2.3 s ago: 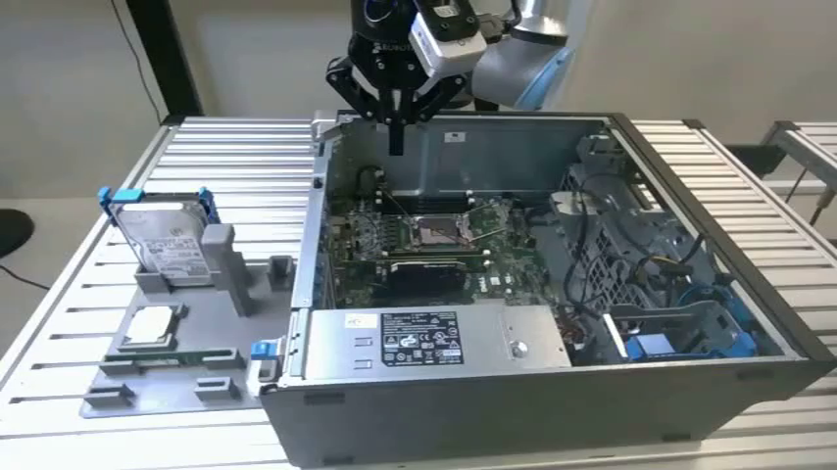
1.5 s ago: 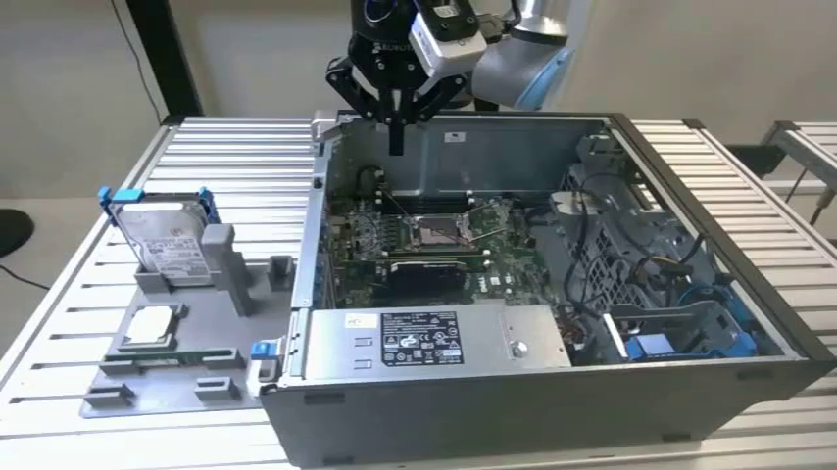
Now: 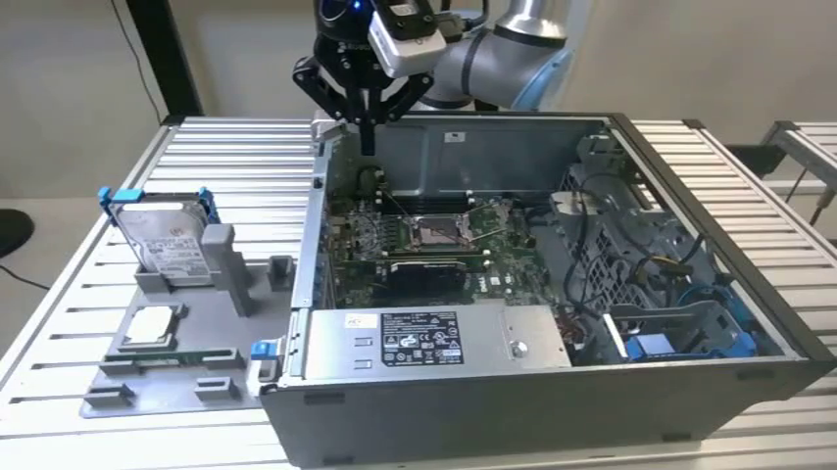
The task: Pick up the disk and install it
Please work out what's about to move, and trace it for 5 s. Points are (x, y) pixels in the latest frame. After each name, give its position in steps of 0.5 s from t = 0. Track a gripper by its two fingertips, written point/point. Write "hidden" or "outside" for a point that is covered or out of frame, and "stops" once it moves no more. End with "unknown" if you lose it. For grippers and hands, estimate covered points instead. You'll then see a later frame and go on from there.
gripper: (371, 151)/(371, 151) (352, 151)/(352, 151) (333, 151)/(333, 151) (313, 151)/(313, 151) (294, 151)/(294, 151) (275, 151)/(275, 151) (257, 151)/(257, 151) (240, 151)/(240, 151) (224, 150)/(224, 150) (209, 148)/(209, 148) (193, 146)/(193, 146)

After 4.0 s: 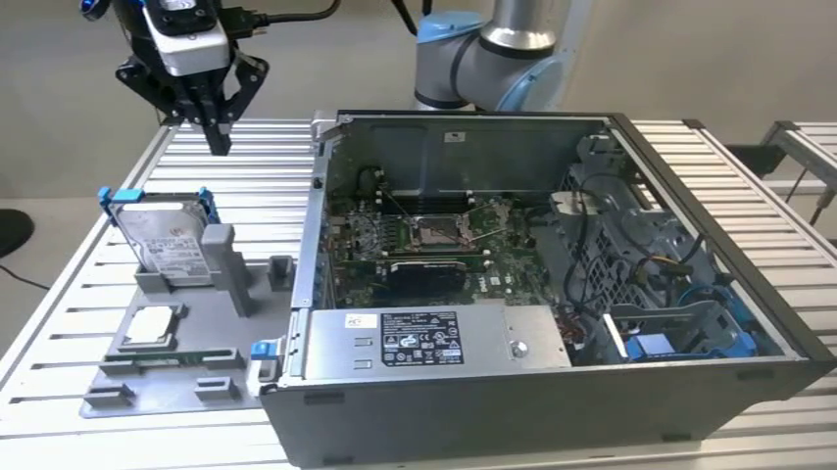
gripper: (224, 150)/(224, 150) (209, 148)/(209, 148) (193, 146)/(193, 146) (176, 145)/(176, 145) (158, 145)/(158, 145) (136, 145)/(136, 145) (121, 146)/(121, 146) (115, 147)/(115, 147) (109, 150)/(109, 150) (99, 153)/(99, 153) (98, 153)/(98, 153)

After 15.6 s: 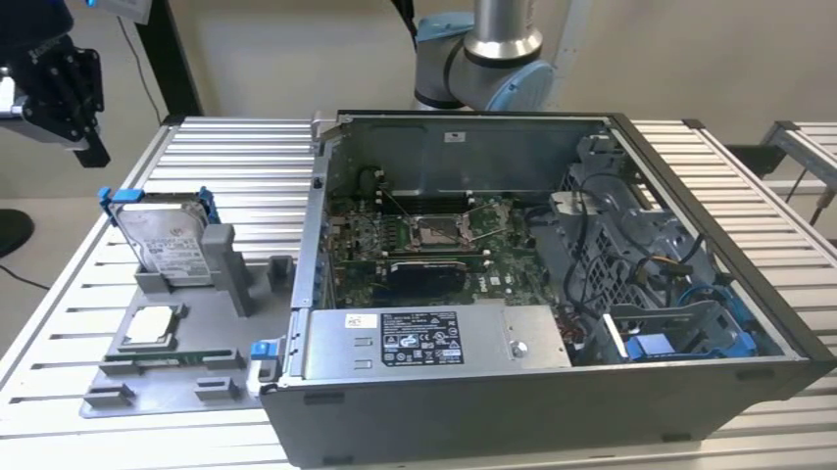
gripper: (96, 163)/(96, 163) (96, 163)/(96, 163) (99, 161)/(99, 161) (103, 159)/(103, 159) (104, 159)/(104, 159) (104, 159)/(104, 159) (111, 125)/(83, 175) stops

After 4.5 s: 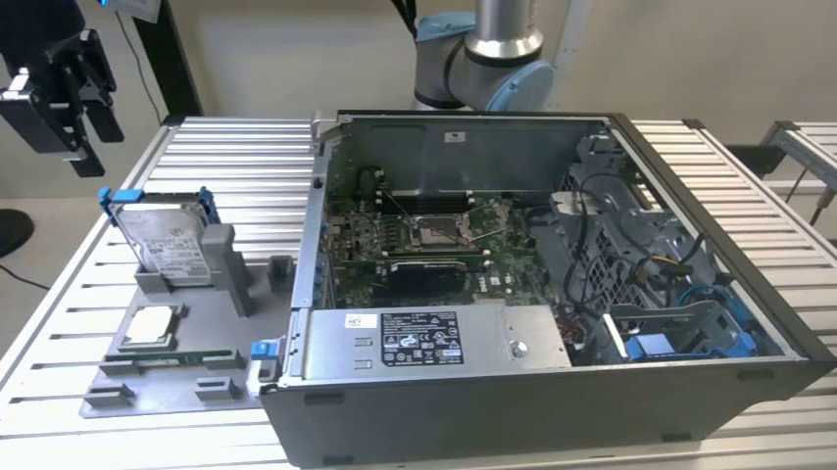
gripper: (112, 125)/(83, 175) (114, 129)/(86, 179) (117, 136)/(90, 187) (121, 143)/(94, 194) (125, 150)/(99, 201) (129, 157)/(104, 208) (133, 163)/(108, 214) (137, 170)/(112, 221) (140, 176)/(116, 227) (143, 182)/(119, 234) (146, 188)/(122, 240)

